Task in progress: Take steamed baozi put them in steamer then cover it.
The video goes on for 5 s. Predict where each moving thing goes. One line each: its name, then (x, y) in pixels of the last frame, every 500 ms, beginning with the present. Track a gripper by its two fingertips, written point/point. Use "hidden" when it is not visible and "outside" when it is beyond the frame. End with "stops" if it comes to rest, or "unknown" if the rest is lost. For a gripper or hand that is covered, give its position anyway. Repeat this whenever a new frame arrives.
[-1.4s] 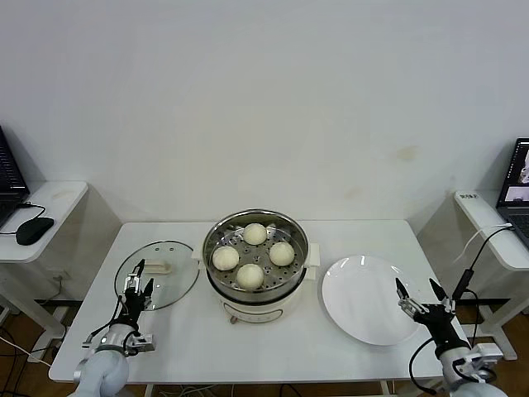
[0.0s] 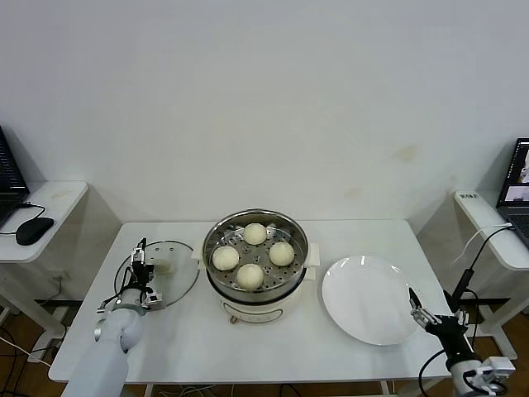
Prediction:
glass lid with cream handle: (157, 275) (157, 275) (156, 275) (146, 275) (141, 273) (174, 263) (207, 252) (235, 244) (243, 246) (251, 247) (256, 248)
robot's left gripper: (146, 239)/(153, 258) (146, 235)/(154, 254) (147, 246)/(151, 255) (142, 250)/(143, 252) (125, 248)/(126, 250) (111, 222)/(112, 225) (159, 214)/(160, 216) (223, 210)/(224, 213) (260, 211)/(260, 214) (257, 213)/(257, 216) (253, 216)/(253, 218)
robot's right gripper: (448, 293)/(416, 289) (448, 295)/(416, 290) (451, 295)/(419, 291) (454, 294)/(421, 290) (448, 293)/(416, 288) (444, 294)/(411, 289) (442, 299)/(409, 294) (439, 304)/(407, 299) (434, 306)/(402, 301) stops

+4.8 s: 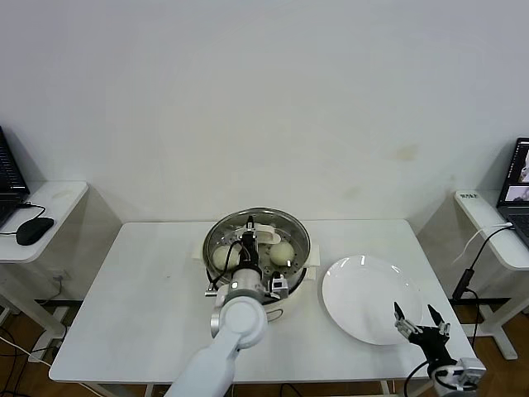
robot's left gripper: (256, 216)/(256, 218) (251, 217)/(251, 220) (251, 218)/(251, 220) (252, 219)/(253, 224) (246, 211)/(250, 231) (239, 212)/(246, 238) (220, 211)/(231, 238) (159, 232)/(188, 253) (139, 306)/(176, 315) (139, 339)/(176, 345) (137, 342)/(175, 348)
robot's right gripper: (432, 307)/(400, 303) (431, 308)/(400, 304) (432, 310)/(400, 305) (432, 310)/(400, 306) (432, 310)/(400, 306) (431, 311)/(400, 306) (421, 310)/(389, 308) (392, 302)/(360, 306) (385, 313)/(353, 318) stops

